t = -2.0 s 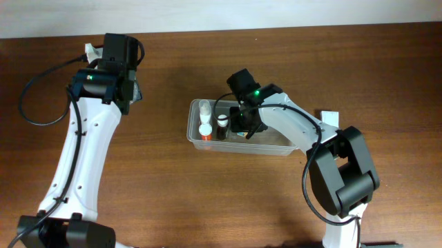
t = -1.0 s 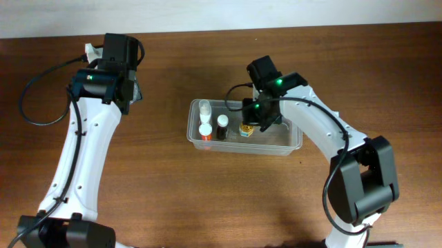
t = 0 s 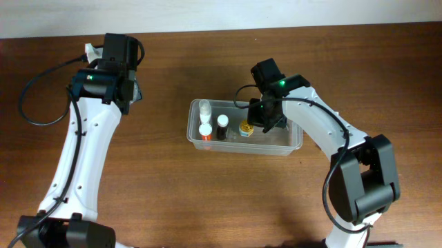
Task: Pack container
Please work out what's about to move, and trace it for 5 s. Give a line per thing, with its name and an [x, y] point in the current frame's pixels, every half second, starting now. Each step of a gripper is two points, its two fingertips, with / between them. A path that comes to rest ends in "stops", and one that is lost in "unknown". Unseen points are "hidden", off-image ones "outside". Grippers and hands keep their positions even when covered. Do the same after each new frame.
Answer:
robot's right gripper: [259, 123]/[259, 123] [258, 123]/[259, 123] [258, 125]/[258, 126] [252, 125]/[253, 126] [251, 124]/[253, 124] [266, 115]/[267, 115] [283, 138]/[283, 138] [285, 155]/[285, 155] [283, 152]/[283, 152] [282, 150]/[283, 150] [280, 145]/[283, 145]

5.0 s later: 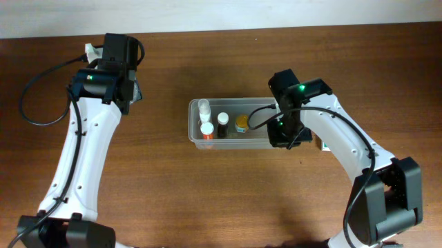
robot's right gripper: [280, 145]/[283, 145] [288, 149]/[289, 149] [337, 125]/[370, 138] [333, 124]/[366, 132] [323, 132]/[353, 137] [323, 133]/[353, 137] [324, 127]/[353, 131] [321, 129]/[350, 131] [319, 135]/[346, 136] [322, 135]/[343, 136] [322, 127]/[344, 128]

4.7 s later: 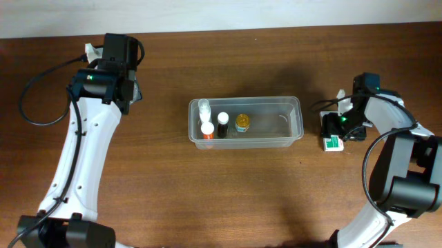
white and green box: [331, 131] [332, 131] [332, 131] [338, 118] [340, 97] [316, 106] [292, 116] [272, 125] [270, 132] [270, 136] [270, 136]
robot's right gripper: [321, 135]/[341, 136] [323, 127]/[346, 128] [322, 134]/[344, 133] [326, 136]/[339, 136] [330, 100]/[342, 100] [280, 108]/[288, 100] [273, 122]/[276, 112] [273, 132]/[273, 121] [272, 139]/[272, 126] [272, 140]/[272, 125] [259, 115]/[275, 87]

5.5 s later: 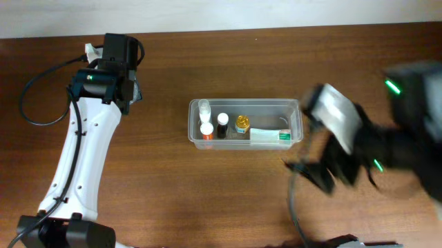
robot's right gripper: [290, 167]/[311, 121] outside outside outside outside outside/[362, 242] [285, 213]/[321, 179] [297, 167]/[341, 142] [292, 158]/[332, 138] [287, 157]/[323, 140] [284, 162]/[317, 148]

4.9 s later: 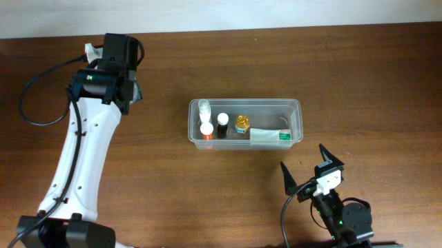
robot's left gripper: [81, 99]/[120, 90] [81, 99]/[120, 90] [81, 99]/[120, 90] [81, 99]/[120, 90] [76, 118]/[116, 108] [71, 179]/[111, 165] [80, 187]/[117, 168] [107, 170]/[140, 158] [116, 165]/[149, 158] [111, 161]/[148, 159] [109, 160]/[147, 158]

